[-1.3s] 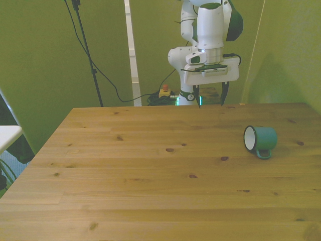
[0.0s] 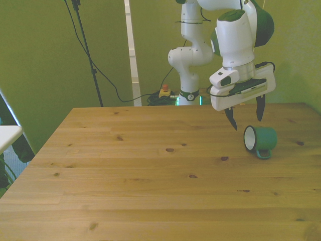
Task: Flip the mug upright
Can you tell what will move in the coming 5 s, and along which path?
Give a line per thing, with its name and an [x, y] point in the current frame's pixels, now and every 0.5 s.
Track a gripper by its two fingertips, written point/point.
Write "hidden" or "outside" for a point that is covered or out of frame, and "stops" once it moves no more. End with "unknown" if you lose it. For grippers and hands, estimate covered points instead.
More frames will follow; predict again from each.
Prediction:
teal enamel mug: [260, 141] [260, 141] [260, 141] [260, 141] [260, 141] [262, 141] [265, 141] [267, 140] [266, 141] [263, 132] [262, 113]
gripper: [236, 126]/[258, 118] [249, 137]/[268, 123] [251, 134]/[270, 119] [257, 134]/[273, 116] [262, 133]/[275, 114] [265, 132]/[277, 111] [266, 134]/[277, 116] [269, 130]/[273, 123] [268, 127]/[269, 126] [269, 118]/[269, 118] [271, 102]/[271, 102]

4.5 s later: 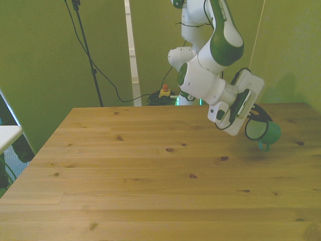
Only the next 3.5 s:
teal enamel mug: [263, 132] [262, 113] [250, 118] [239, 126] [236, 132] [237, 134] stops
gripper: [269, 118]/[269, 118] [271, 102]/[271, 102] [260, 114]/[260, 114] [248, 120]/[248, 120] [246, 130]/[246, 130] [247, 134]/[248, 134] [244, 134]/[253, 132] [245, 121]/[265, 118]

